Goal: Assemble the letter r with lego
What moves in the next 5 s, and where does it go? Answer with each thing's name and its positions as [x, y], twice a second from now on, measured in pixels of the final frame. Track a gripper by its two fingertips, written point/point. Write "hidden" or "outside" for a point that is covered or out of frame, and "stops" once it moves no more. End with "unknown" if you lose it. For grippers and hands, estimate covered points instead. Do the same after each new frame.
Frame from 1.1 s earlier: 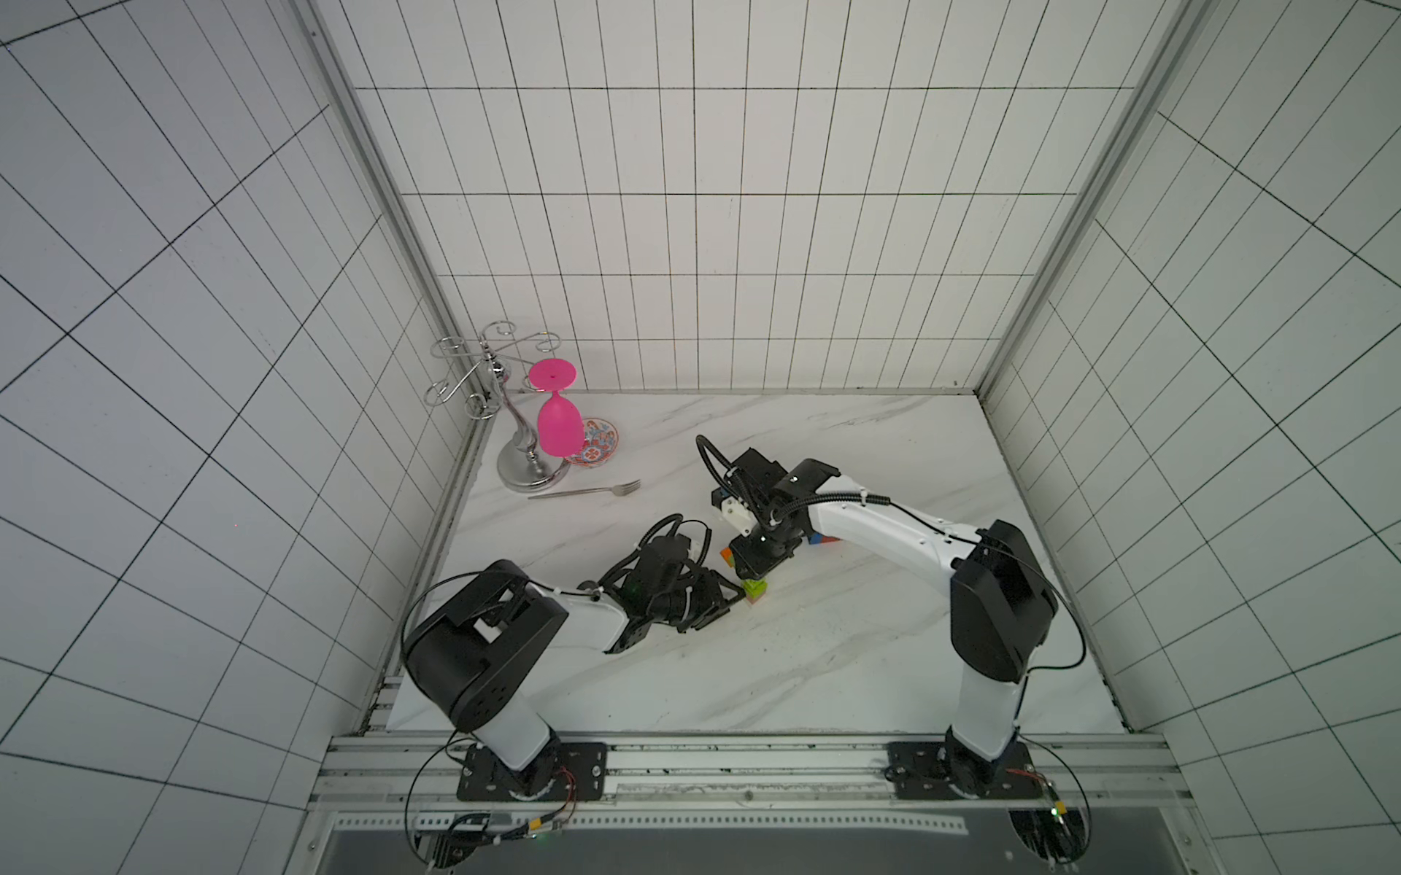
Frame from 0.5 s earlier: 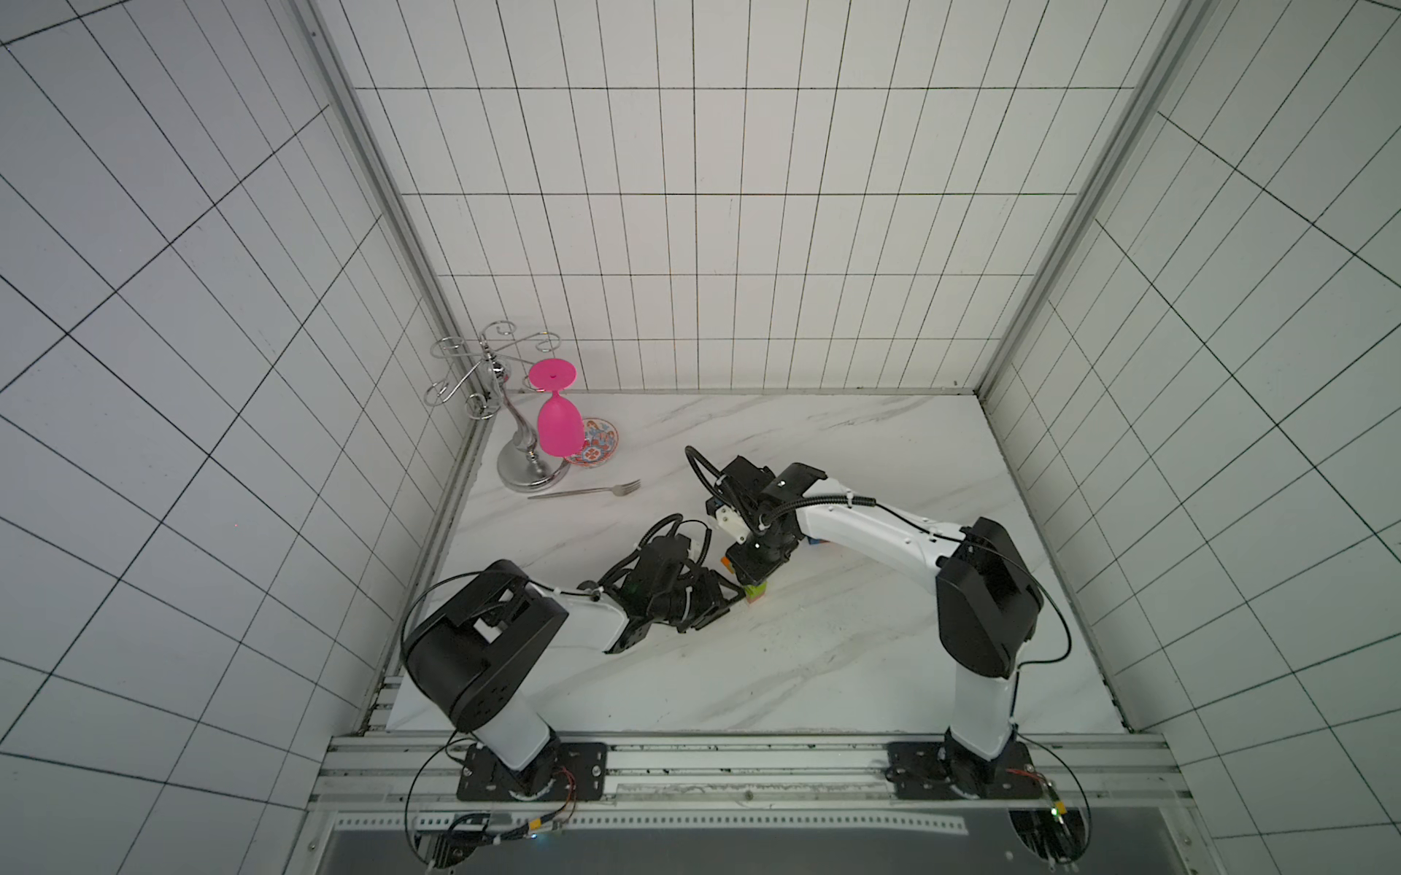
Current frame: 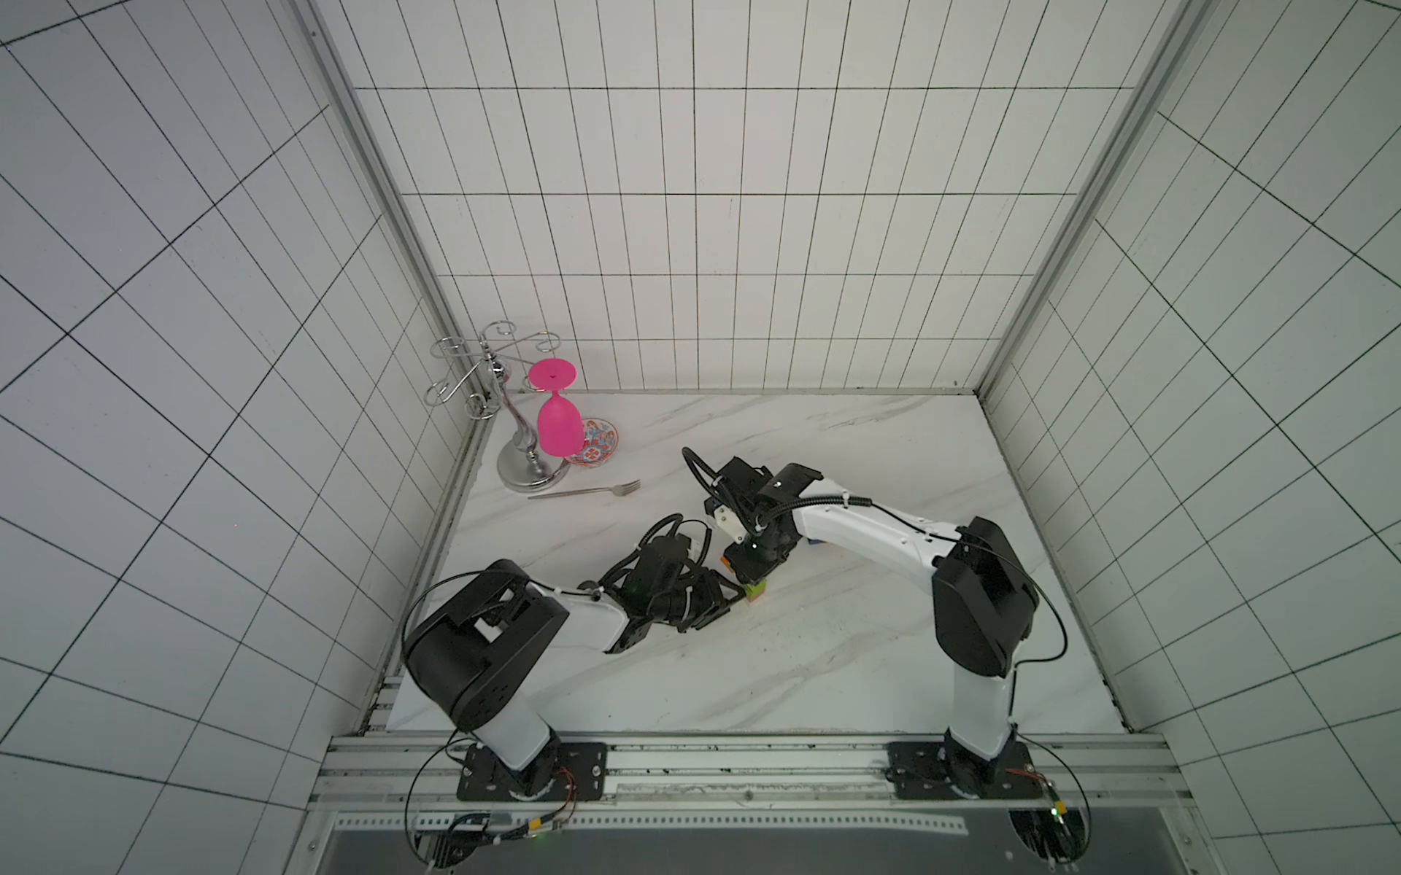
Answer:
small orange lego brick: [733, 569] [738, 571] hidden hidden [753, 527] [756, 532] [760, 541] [764, 550] stops
green, pink and white lego assembly: [746, 588] [746, 586] [747, 585] [748, 584] [754, 567] [758, 560] [759, 567] stops
robot's left gripper: [732, 605]/[744, 594] [732, 605]/[745, 594] [732, 605]/[745, 594] [712, 586]/[726, 576] [624, 560]/[655, 538] [668, 573]/[705, 560] [678, 579]/[715, 567] [683, 579]/[719, 567] [645, 533]/[693, 522] [526, 502]/[581, 485] [506, 526]/[559, 507]
robot's right gripper: [742, 579]/[754, 568] [740, 576]/[753, 567] [740, 576]/[754, 567] [743, 580]/[757, 571] [743, 560]/[758, 555] [757, 554]/[768, 558] [759, 563]/[769, 569] [765, 565]/[782, 576] [797, 519]/[825, 524] [899, 502]/[957, 516] [903, 504]/[958, 512]

